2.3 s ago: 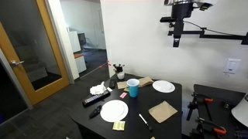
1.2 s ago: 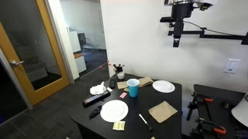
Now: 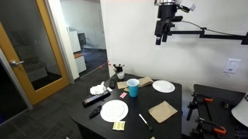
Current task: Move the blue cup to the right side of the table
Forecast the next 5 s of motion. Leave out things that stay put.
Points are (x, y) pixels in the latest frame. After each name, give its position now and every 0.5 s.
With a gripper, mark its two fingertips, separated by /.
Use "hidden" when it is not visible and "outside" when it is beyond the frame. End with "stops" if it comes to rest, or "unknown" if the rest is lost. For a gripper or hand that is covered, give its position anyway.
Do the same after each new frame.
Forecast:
gripper: (163, 42)/(158, 45) (153, 47)/(144, 49) (147, 54)/(136, 56) (146, 61)/(135, 63) (148, 68)/(137, 70) (149, 69)/(138, 72) (149, 72)/(138, 74) (147, 76)/(136, 77) (147, 78)/(136, 80) (146, 80)/(136, 82) (144, 83)/(134, 84)

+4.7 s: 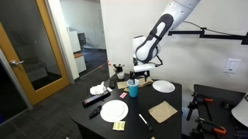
blue plastic cup: (133, 88) (133, 88) (133, 87) (132, 87) (141, 89) (145, 88) (146, 87) (147, 86) stops
gripper: (145, 81)/(135, 83) (142, 84)/(133, 85) (138, 86)/(135, 86) (137, 85)/(137, 85) (146, 86)/(146, 87) (151, 87)/(150, 87) (152, 85)/(152, 85) (154, 85)/(150, 85) (158, 84)/(148, 83) (161, 80)/(150, 79) (159, 72)/(147, 72)

